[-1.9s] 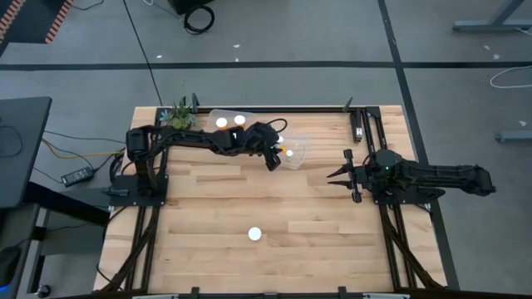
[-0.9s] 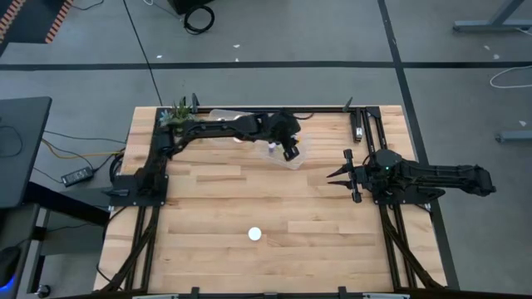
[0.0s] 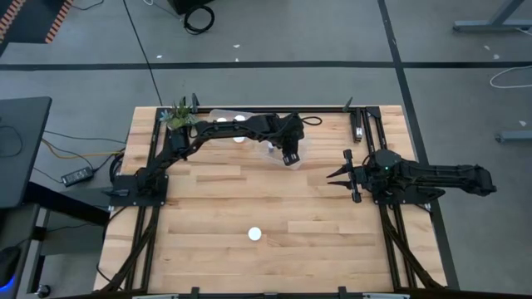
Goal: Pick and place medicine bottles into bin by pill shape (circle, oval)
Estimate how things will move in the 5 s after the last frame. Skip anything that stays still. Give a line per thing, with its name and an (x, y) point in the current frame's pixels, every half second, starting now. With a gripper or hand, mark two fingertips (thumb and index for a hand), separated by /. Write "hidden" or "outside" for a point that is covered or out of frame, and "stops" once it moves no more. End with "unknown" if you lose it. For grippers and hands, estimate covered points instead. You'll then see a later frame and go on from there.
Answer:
robot's left gripper: (293, 144)/(295, 149) (293, 143)/(295, 149) (293, 144)/(295, 149) (288, 150)/(289, 157) (267, 182)/(266, 189) (244, 208)/(243, 216) (246, 216)/(241, 231) (253, 221)/(248, 240) (258, 225)/(253, 243) (257, 227)/(253, 239) (247, 215)/(244, 227)

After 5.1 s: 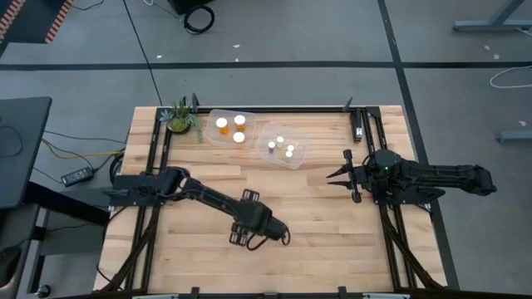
robot's left gripper: (243, 210)/(240, 221) (240, 186)/(237, 197) (239, 179)/(238, 186) (235, 179)/(235, 190) (235, 180)/(238, 192) (242, 183)/(247, 198) (247, 179)/(252, 191) (245, 176)/(248, 186) (239, 160)/(242, 170) (230, 146)/(233, 156) (224, 123)/(229, 132)

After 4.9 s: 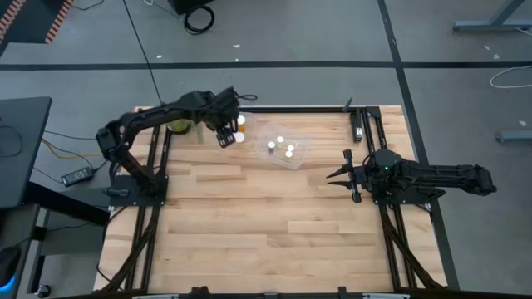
robot's left gripper: (224, 126)/(228, 134) (226, 120)/(230, 128) (224, 128)/(229, 136) (222, 133)/(227, 141) (221, 131)/(227, 141) (228, 125)/(233, 137) (218, 121)/(222, 131) (205, 125)/(209, 132) (209, 137)/(212, 145) (208, 147)/(211, 155) (207, 149)/(209, 157)

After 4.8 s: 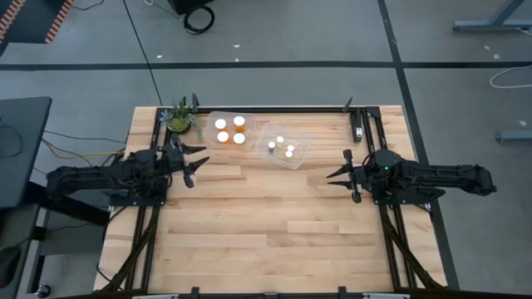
robot's left gripper: (207, 148)/(210, 156) (208, 154)/(211, 161) (210, 163)/(211, 166) stops
robot's right gripper: (328, 183)/(327, 178) (328, 183)/(327, 178) (328, 180)/(327, 175) (327, 169)/(327, 164) stops

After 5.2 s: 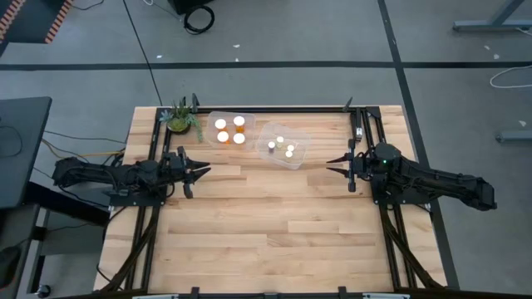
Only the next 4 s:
human hand: outside outside outside outside outside (0, 272)/(8, 261) (0, 259)/(6, 249) (0, 264)/(7, 253) (0, 263)/(10, 252)

